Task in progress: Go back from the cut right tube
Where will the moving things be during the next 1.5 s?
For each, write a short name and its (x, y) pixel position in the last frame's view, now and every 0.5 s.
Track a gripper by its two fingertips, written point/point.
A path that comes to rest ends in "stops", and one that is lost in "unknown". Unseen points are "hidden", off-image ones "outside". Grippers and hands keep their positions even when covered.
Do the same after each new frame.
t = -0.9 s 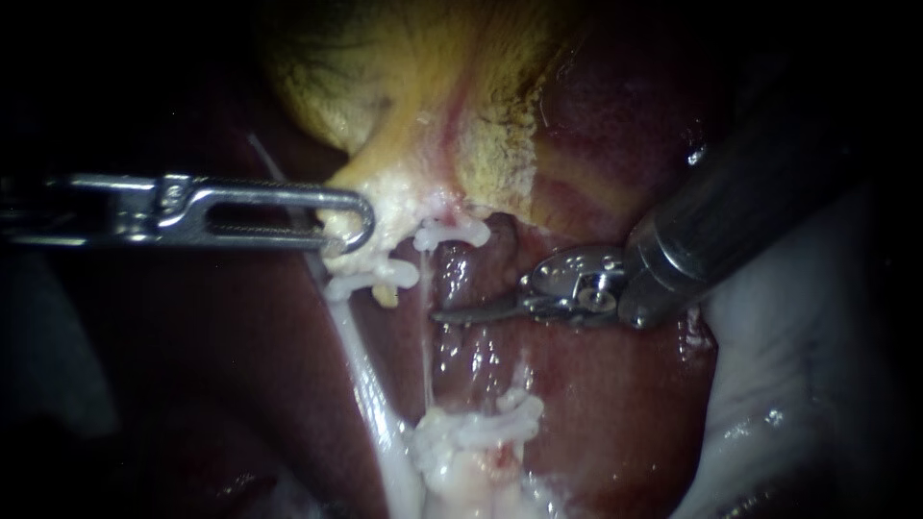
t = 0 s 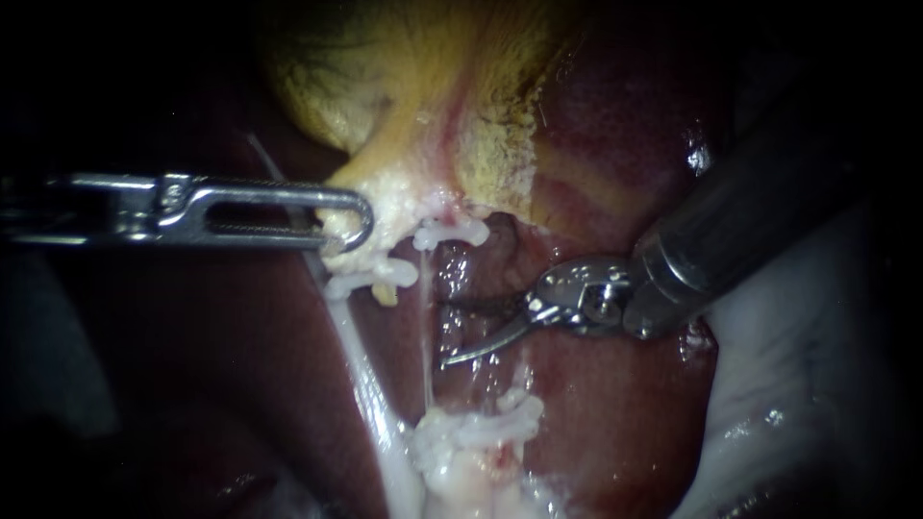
yellow gallbladder with clipped tube stumps: (411, 112) (411, 112) (415, 114) (437, 110)
left gripper (forceps): (372, 219)/(366, 229) (369, 216)/(363, 226) (385, 226)/(379, 236) (461, 216)/(456, 228)
right gripper (scissors): (437, 301)/(440, 366) (528, 254)/(539, 329) (561, 229)/(573, 306) (564, 231)/(577, 307)

